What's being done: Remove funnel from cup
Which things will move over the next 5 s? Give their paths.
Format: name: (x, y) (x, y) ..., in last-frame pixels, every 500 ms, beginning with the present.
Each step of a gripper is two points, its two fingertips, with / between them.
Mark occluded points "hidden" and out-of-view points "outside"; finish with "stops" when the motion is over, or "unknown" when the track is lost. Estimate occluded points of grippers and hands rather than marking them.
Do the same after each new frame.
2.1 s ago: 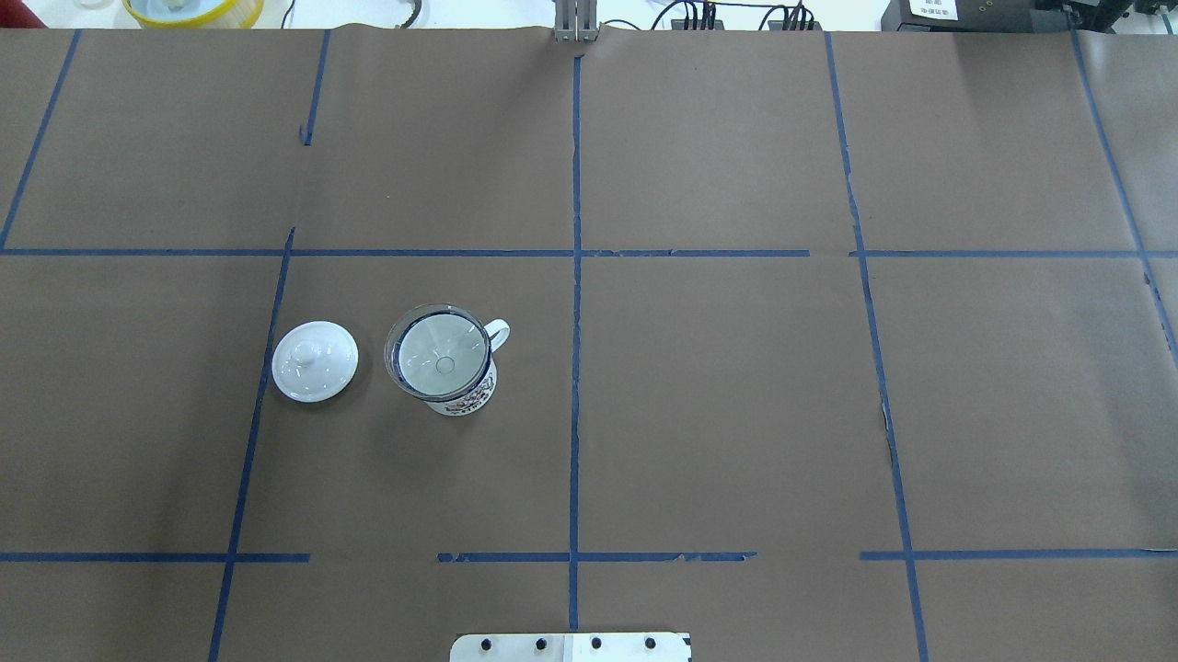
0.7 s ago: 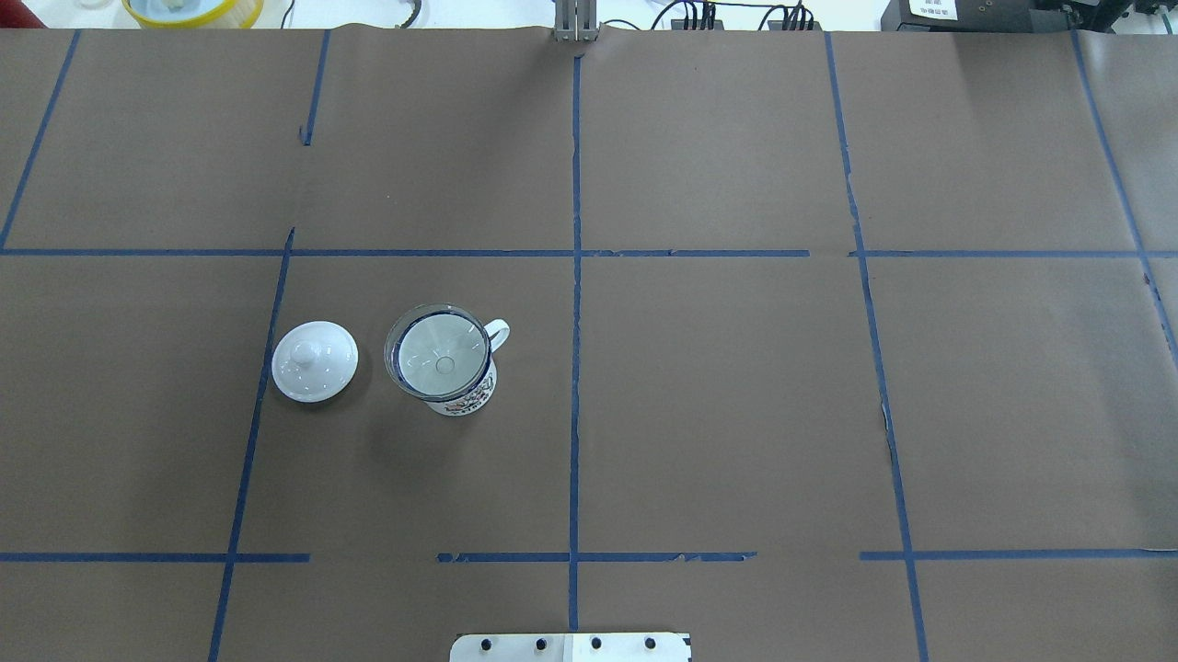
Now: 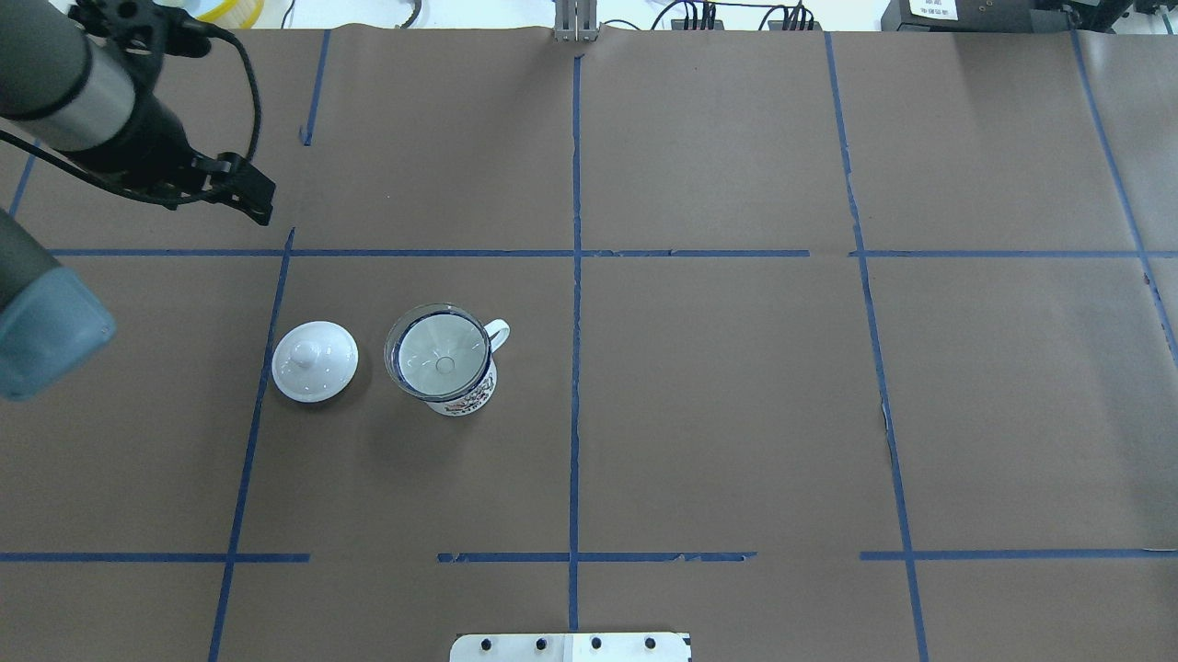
clear glass funnel: (438, 355) (438, 355) (438, 355) (438, 355) (439, 354) (440, 353) (441, 349) (432, 318) (413, 253) (399, 187) (395, 131)
robot's left gripper: (178, 200)/(262, 215) (282, 268)/(361, 276) (336, 325)/(405, 330) (363, 339)/(410, 343) (381, 347)/(414, 351) (396, 349)/(403, 349) (398, 348)/(401, 348) (390, 338)/(393, 339) (347, 263)/(350, 263) (353, 183)/(356, 183) (353, 119)/(356, 119)

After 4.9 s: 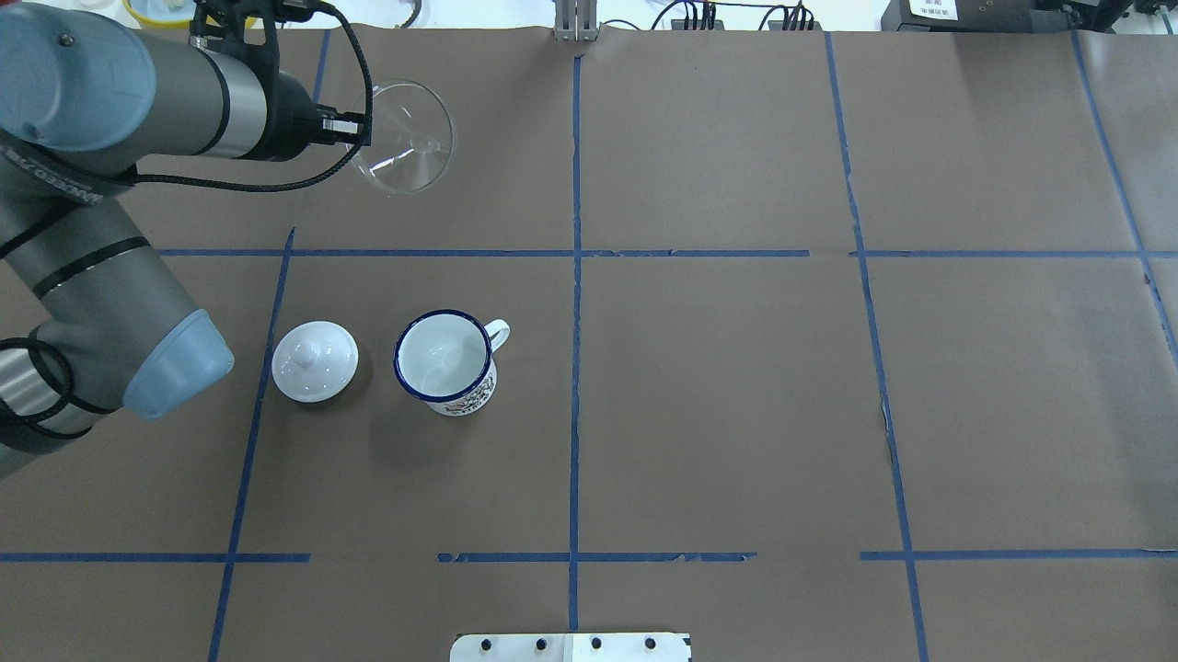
clear glass funnel: (405, 138) (371, 115) (367, 140) (368, 173) (364, 184) (364, 185) (367, 188) (364, 189) (354, 189) (345, 186) (340, 183)
robot's left gripper: (358, 132)/(361, 132) (334, 106)/(337, 107) (336, 151)/(338, 151) (336, 182)/(338, 182) (329, 182)/(331, 183) (327, 181)/(330, 181) (324, 181)/(333, 181) (295, 184)/(354, 185) (305, 177)/(366, 182) (261, 201)/(321, 211) (223, 250)/(283, 262)

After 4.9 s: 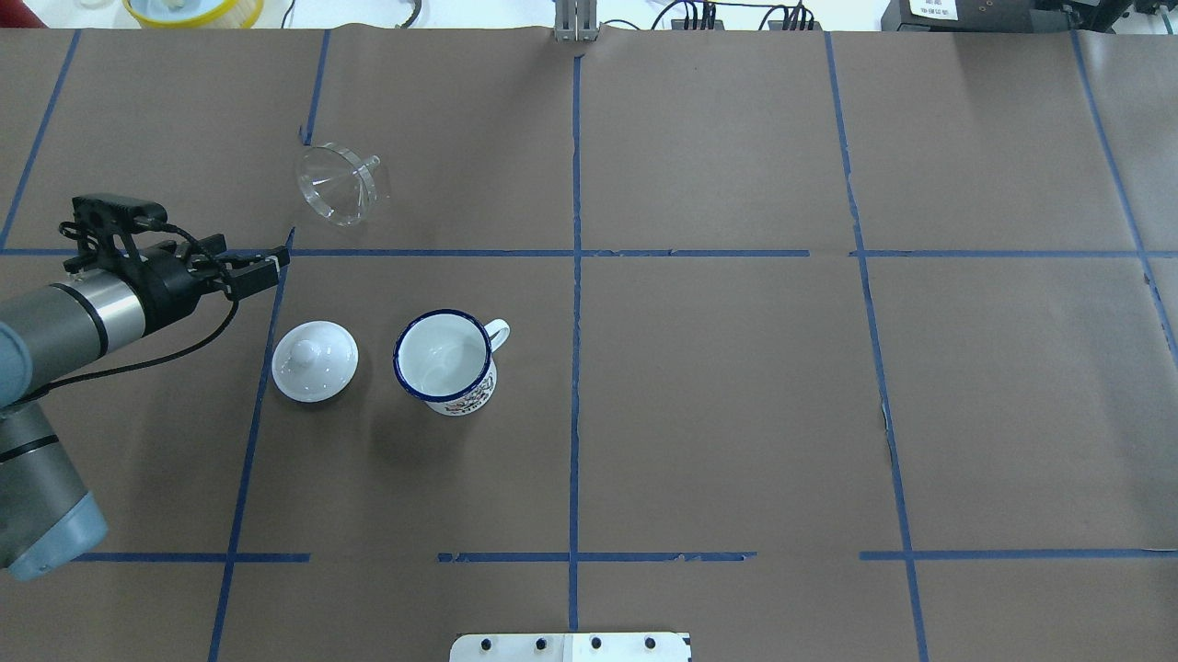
robot's left gripper: (230, 239)/(289, 251) (224, 269)/(289, 278) (258, 286)/(330, 292) (264, 295)/(334, 300) (265, 312)/(334, 316) (266, 328)/(332, 331) (279, 346)/(337, 348) (284, 348)/(333, 351) (285, 350)/(327, 352) (295, 350)/(322, 352) (291, 343)/(318, 345)

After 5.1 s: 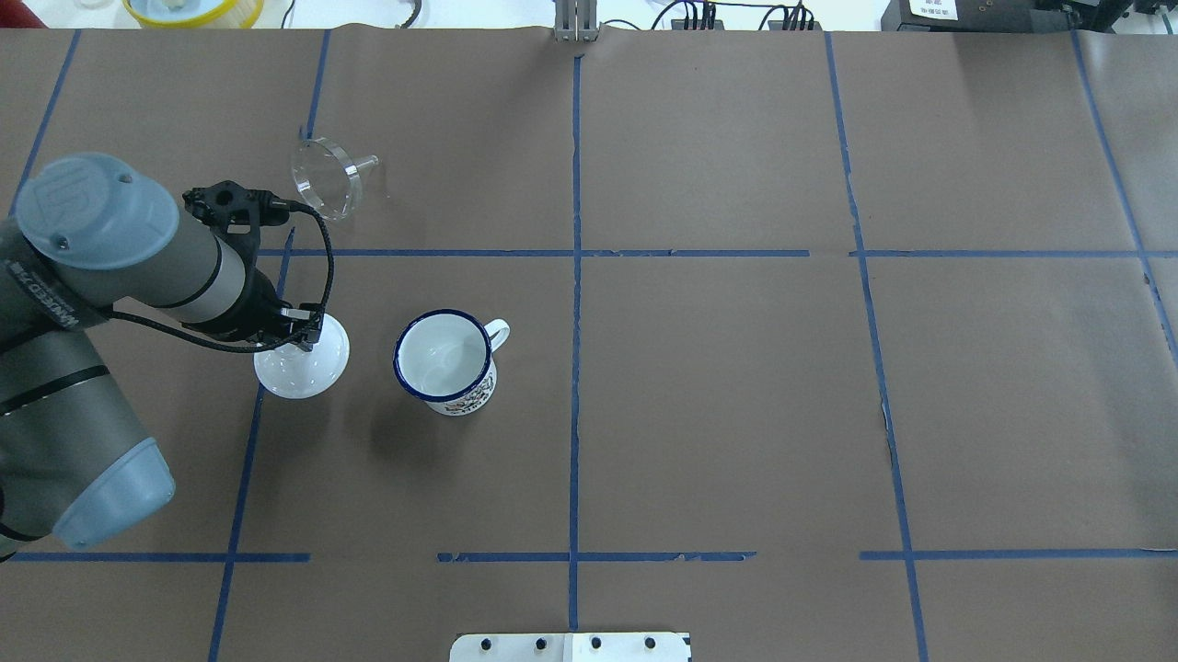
white lid with knob: (302, 355) (311, 331) (388, 346) (427, 347) (434, 348) stops
robot's left gripper: (282, 341)/(311, 342) (286, 313)/(319, 314) (364, 329)/(397, 326) (410, 332)/(441, 330) (413, 332)/(443, 330) (416, 333)/(445, 331) (417, 335)/(447, 334) (419, 339)/(451, 337) (394, 334)/(472, 330) (377, 309)/(458, 304) (248, 177)/(328, 193)

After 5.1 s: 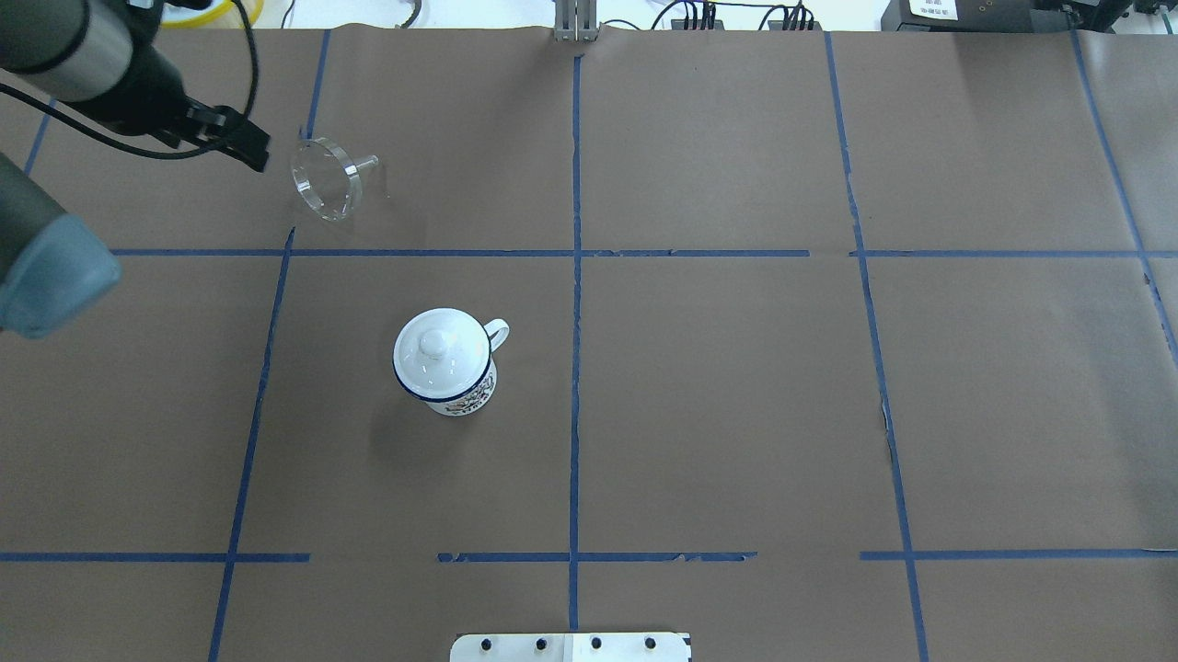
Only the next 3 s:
robot's left gripper: (187, 144)/(265, 166) outside outside outside stops

